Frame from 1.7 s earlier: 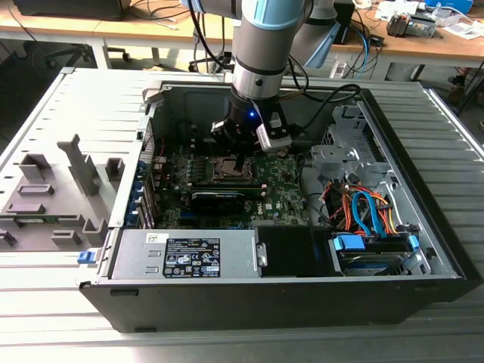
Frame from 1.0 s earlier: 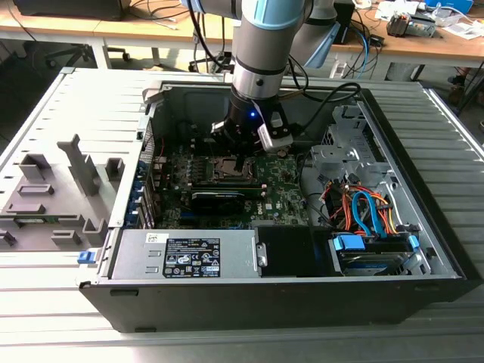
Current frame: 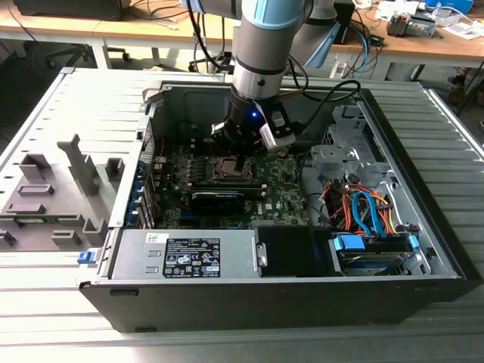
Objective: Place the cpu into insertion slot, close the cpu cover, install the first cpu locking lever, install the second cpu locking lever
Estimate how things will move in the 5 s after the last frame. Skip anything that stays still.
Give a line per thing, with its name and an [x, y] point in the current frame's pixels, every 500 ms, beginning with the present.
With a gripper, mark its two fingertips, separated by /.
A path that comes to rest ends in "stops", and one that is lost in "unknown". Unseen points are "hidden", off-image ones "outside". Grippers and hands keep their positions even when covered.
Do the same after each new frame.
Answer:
gripper: [239, 168]/[239, 168] [239, 168]/[239, 168] [239, 168]/[239, 168] [239, 168]/[239, 168] [240, 168]/[239, 168] [243, 168]/[243, 168] [249, 169]/[248, 169] stops

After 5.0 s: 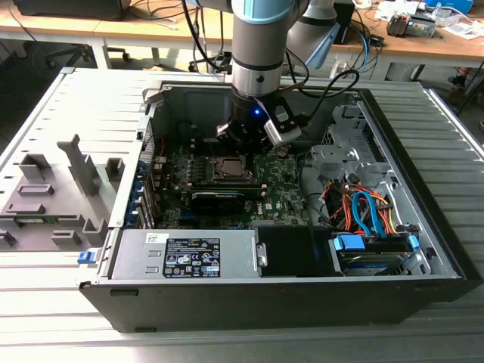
gripper: [249, 167]/[248, 167] [248, 167]/[248, 167] [249, 159]/[249, 160] [249, 157]/[249, 157] [249, 157]/[249, 157] [249, 156]/[249, 156] [250, 155]/[249, 155] [250, 154]/[250, 154] [250, 152]/[250, 152] stops

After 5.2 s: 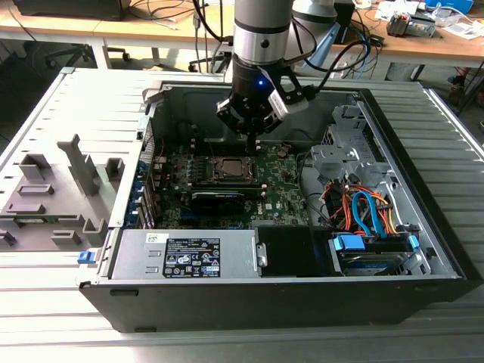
gripper: [250, 148]/[250, 148] [251, 147]/[250, 147] [251, 145]/[250, 145] [251, 144]/[251, 144] [251, 142]/[251, 142] [251, 141]/[251, 141] [251, 139]/[251, 139] [251, 138]/[251, 138] [252, 136]/[251, 136] stops

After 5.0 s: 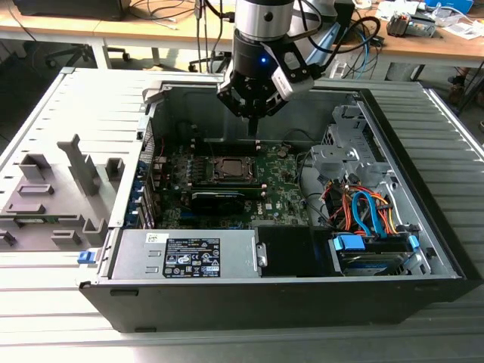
gripper: [252, 133]/[252, 133] [252, 131]/[252, 131] [252, 130]/[252, 130] [252, 129]/[252, 129] [252, 128]/[252, 128] [252, 126]/[252, 126] [252, 125]/[252, 125] [253, 124]/[252, 124] stops

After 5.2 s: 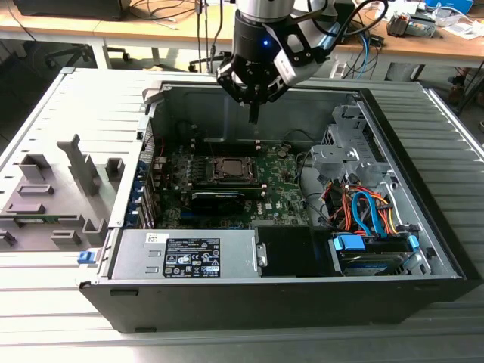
gripper: [253, 120]/[253, 120] [253, 118]/[253, 118] [253, 117]/[253, 117] [253, 116]/[253, 116] [253, 115]/[253, 115] [253, 114]/[253, 114] [253, 112]/[253, 112] [253, 111]/[253, 111] stops

